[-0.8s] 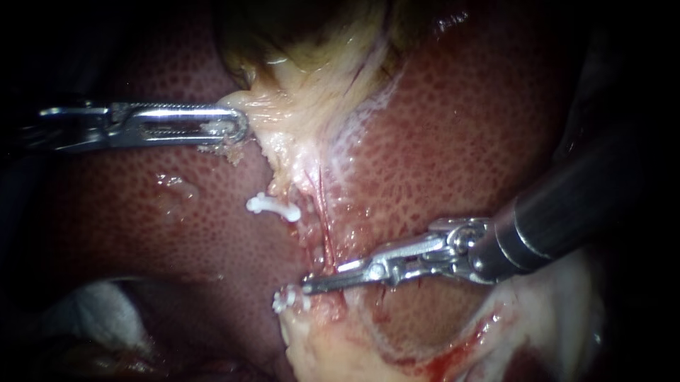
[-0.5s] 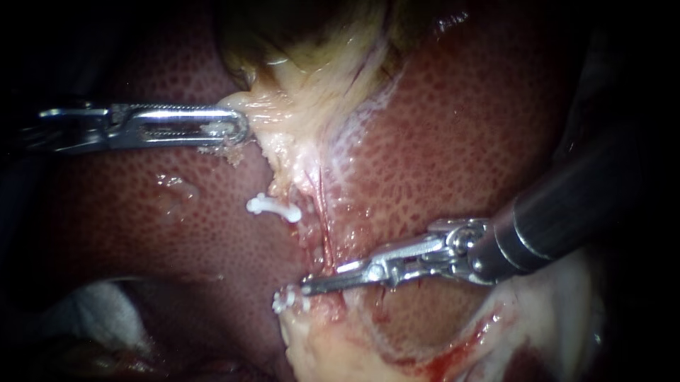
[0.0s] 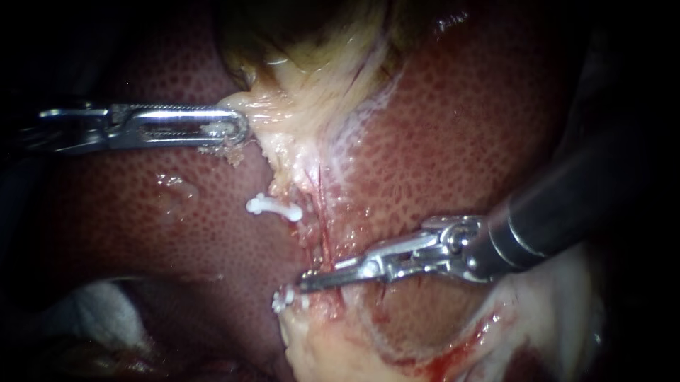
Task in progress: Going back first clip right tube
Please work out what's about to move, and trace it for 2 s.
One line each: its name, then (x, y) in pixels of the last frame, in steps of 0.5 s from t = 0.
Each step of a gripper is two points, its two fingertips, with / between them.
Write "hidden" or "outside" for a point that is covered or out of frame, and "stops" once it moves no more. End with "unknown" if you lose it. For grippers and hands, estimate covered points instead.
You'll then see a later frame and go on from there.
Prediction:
white surgical clip: (326, 279) (328, 270) (330, 264) stops
right gripper: (301, 286)/(304, 278) (307, 279)/(322, 250) (340, 267)/(353, 222) (393, 252)/(394, 199) (408, 244)/(408, 189)

